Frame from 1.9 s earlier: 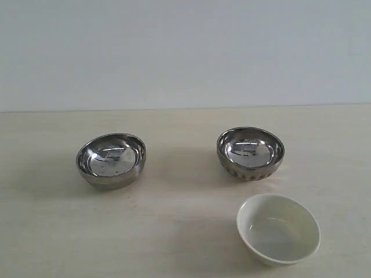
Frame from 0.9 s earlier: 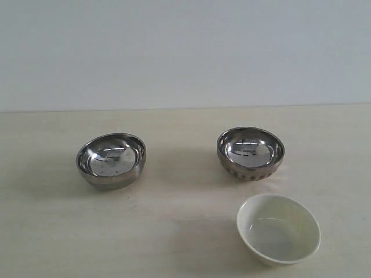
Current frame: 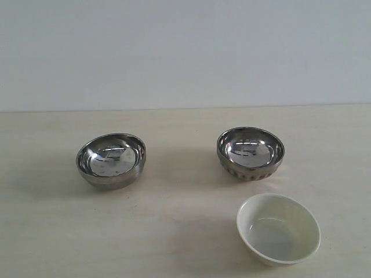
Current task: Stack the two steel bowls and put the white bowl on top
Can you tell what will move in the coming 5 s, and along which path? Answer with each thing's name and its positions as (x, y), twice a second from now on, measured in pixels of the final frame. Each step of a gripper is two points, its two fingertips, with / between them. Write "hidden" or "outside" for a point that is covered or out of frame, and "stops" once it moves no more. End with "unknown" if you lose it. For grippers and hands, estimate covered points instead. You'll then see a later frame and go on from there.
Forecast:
smooth steel bowl: (111, 161) (111, 161) (111, 161) (111, 161) (107, 162) (109, 167) (144, 189) (169, 222) (170, 227) stops
robot's right gripper: outside outside (166, 118)/(211, 113) (125, 147)/(165, 147) (118, 161)/(147, 162) (138, 162)/(138, 162) (170, 167)/(170, 167) (199, 203)/(199, 203) (201, 210)/(201, 210) (197, 211)/(202, 209) (184, 152)/(212, 146)

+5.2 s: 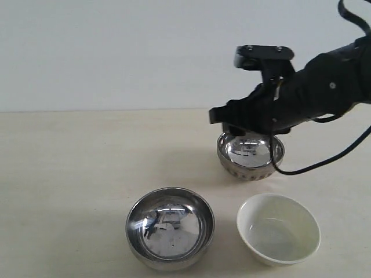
ribbed steel bowl: (250, 153) (250, 153) (225, 158) (183, 164) (173, 198) (171, 214) (166, 219) stops
white ceramic bowl: (278, 229) (278, 229) (278, 229) (278, 229) (278, 229) (278, 229) (278, 229) (278, 229) (278, 229) (278, 228) (272, 212)
robot's right gripper: (223, 128)/(251, 127) (274, 151)/(303, 154) (278, 159)/(279, 159) (223, 137)/(223, 137) (205, 181)/(205, 181) (198, 194)/(199, 194) (186, 199)/(207, 191) (183, 174)/(203, 168) (257, 188)/(291, 179) (293, 220)/(327, 213) (298, 225)/(306, 223)

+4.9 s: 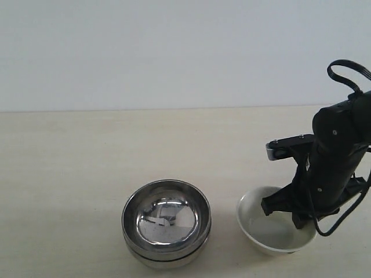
smooth steel bowl: (166, 228) (166, 228) (167, 228) (168, 227) (171, 223) (177, 220) stops
ribbed steel bowl: (166, 220) (166, 220) (167, 220) (168, 219) (171, 216) (177, 213) stops
white ceramic bowl: (277, 221) (252, 177) (192, 180) (173, 206) (171, 209) (178, 207) stops
robot's right gripper: (299, 226)/(307, 224) (281, 169)/(281, 169) (212, 169)/(212, 169) (201, 190)/(201, 189) (199, 195)/(199, 195) (183, 170)/(205, 168) (196, 156)/(196, 156) (197, 175)/(197, 175) (197, 180)/(197, 180) (197, 169)/(197, 169) (193, 172)/(193, 172)

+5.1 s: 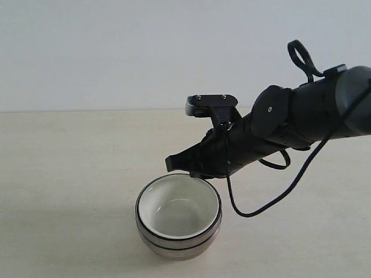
robot's right gripper: (192, 172)/(192, 172) (189, 141)/(189, 141) (240, 85)/(240, 85) outside outside outside outside outside outside outside outside

